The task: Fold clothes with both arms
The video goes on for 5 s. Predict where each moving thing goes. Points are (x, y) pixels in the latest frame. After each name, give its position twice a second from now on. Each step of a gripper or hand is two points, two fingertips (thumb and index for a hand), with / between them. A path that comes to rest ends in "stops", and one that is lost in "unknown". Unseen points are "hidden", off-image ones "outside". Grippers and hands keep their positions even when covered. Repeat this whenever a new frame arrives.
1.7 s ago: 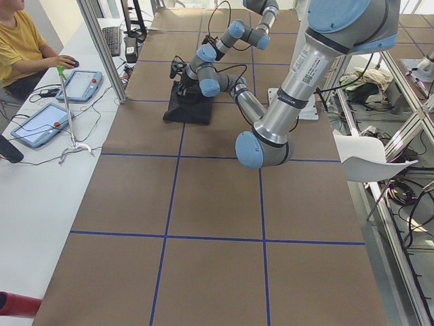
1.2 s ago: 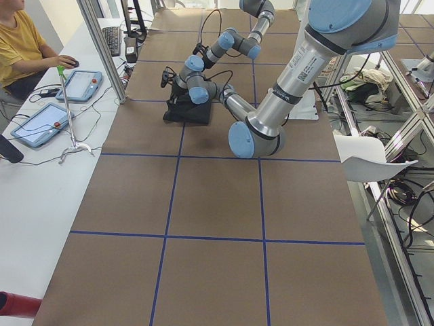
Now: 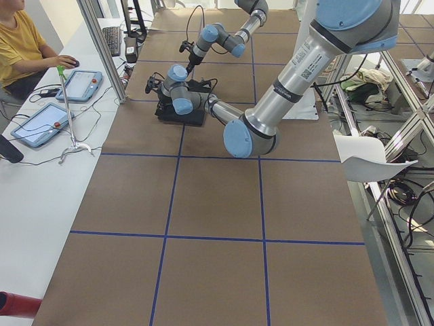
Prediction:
robot's left gripper: (157, 115)/(162, 103) (162, 122)/(170, 108) stops
robot's right gripper: (184, 78)/(187, 73) (189, 85)/(193, 77) (198, 94)/(201, 86) (204, 97)/(205, 88) (206, 96)/(206, 92) (200, 89)/(200, 89) (181, 77)/(181, 77) (171, 79)/(171, 79) (165, 80)/(167, 74) (171, 87)/(173, 76) (185, 92)/(187, 81)

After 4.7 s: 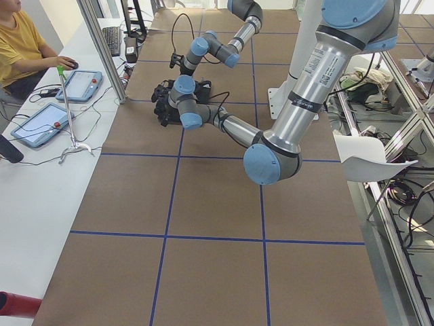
robot's left gripper: (164, 124)/(171, 111) (164, 125)/(172, 112) (165, 126)/(172, 112) (165, 126)/(172, 112) (164, 126)/(172, 112) (165, 124)/(172, 111) (167, 123)/(175, 110) (167, 123)/(178, 111) (163, 151)/(177, 139) (167, 203)/(180, 186) (192, 234)/(202, 211)
robot's right gripper: (179, 90)/(181, 79) (191, 95)/(191, 83) (194, 94)/(193, 86) (190, 88)/(190, 87) (176, 79)/(176, 79) (170, 83)/(170, 80) (166, 79)/(169, 69) (180, 54)/(181, 44) (199, 24)/(198, 16) (217, 8)/(215, 1) (227, 2)/outside

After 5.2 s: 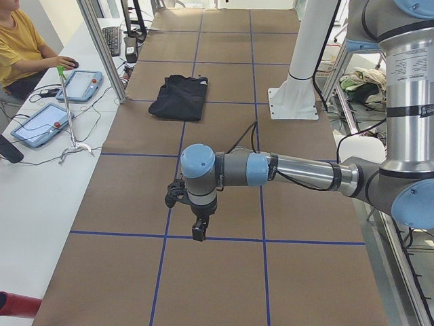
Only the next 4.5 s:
human hand on the left: outside outside outside outside (23, 7)/(22, 2) (33, 28)/(34, 26) (44, 49)/(46, 51) outside outside outside
robot's left gripper: (202, 238)/(211, 214) (201, 233)/(210, 209) (199, 229)/(209, 206) (202, 232)/(211, 208) (202, 232)/(211, 208) (202, 232)/(211, 208) stops

